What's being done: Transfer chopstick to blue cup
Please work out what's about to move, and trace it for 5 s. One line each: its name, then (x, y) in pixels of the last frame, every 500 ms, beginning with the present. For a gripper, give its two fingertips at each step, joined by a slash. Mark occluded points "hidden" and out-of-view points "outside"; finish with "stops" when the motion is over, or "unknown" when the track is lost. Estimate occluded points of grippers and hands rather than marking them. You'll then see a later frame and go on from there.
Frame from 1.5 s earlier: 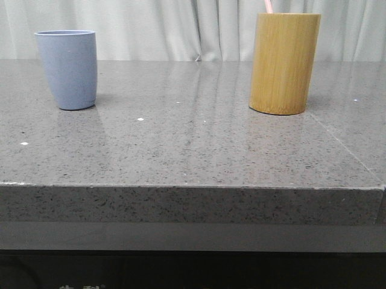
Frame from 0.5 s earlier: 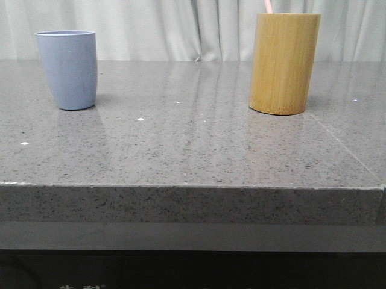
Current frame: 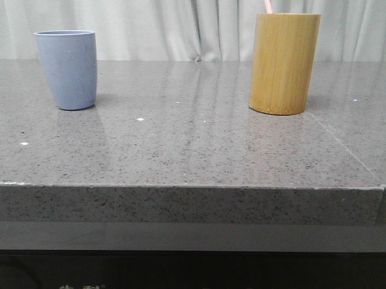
blue cup: (69, 69) (69, 69) (69, 69) (69, 69) (69, 69) (69, 69) (69, 69) (69, 69) (68, 69) (67, 66) (89, 56)
black gripper: outside outside outside outside outside outside outside (81, 46)/(131, 49) (76, 56)/(123, 59) (86, 54)/(101, 57) (110, 43)/(117, 45)

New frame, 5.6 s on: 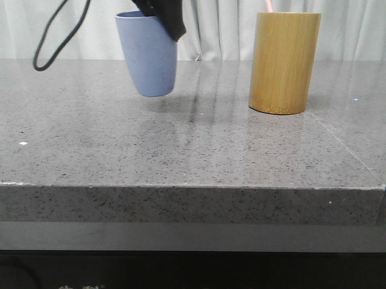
blue cup: (149, 54) (159, 58) (168, 63) (175, 70) stops
black gripper: (170, 39)/(178, 41) (180, 43)/(187, 45) (186, 47)/(198, 49) (177, 52)/(210, 55) (174, 35)/(210, 39) (171, 13)/(207, 18) (170, 0)/(206, 5) outside outside outside outside

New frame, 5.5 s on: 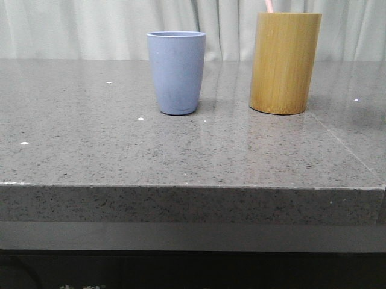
pink chopstick: (271, 19) (271, 19) (271, 17) (271, 15) (271, 13) hidden hidden (175, 5) (171, 20) (172, 26) (168, 28)

